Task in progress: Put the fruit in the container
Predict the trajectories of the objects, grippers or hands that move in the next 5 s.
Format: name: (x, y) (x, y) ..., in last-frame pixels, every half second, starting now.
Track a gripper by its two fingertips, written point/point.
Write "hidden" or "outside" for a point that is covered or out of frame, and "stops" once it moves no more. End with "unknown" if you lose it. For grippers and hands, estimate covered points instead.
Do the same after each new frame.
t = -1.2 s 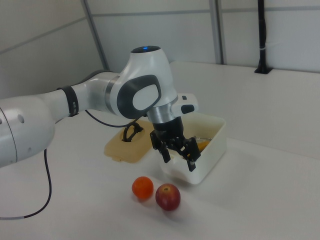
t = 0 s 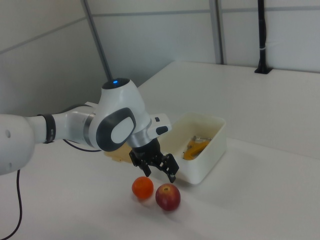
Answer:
red apple: (168, 197) (168, 197) (166, 189) (162, 169) (162, 151) (180, 139) (183, 146) (186, 154) (188, 160) stops
orange: (142, 188) (142, 188) (142, 188) (142, 188) (142, 188) (142, 188) (142, 188) (142, 188) (142, 188) (142, 188) (143, 177)
gripper: (173, 180)/(150, 175) (176, 191)/(154, 187) (179, 195)/(157, 194) (177, 192)/(157, 191) (172, 145)/(152, 140) (189, 140)/(171, 134) (184, 147)/(163, 139) (157, 170)/(135, 165) (143, 183)/(121, 180) (150, 188)/(128, 189) (153, 189)/(132, 190)

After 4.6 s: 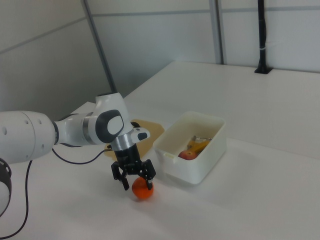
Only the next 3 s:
orange: (142, 188) (143, 174) (143, 159) (156, 147) (173, 140) (181, 140) (186, 140)
gripper: (150, 189)/(129, 189) (152, 189)/(134, 190) (149, 174)/(131, 174) (169, 143)/(151, 139) (182, 144)/(161, 140) (185, 154)/(162, 149) (184, 160)/(160, 154)

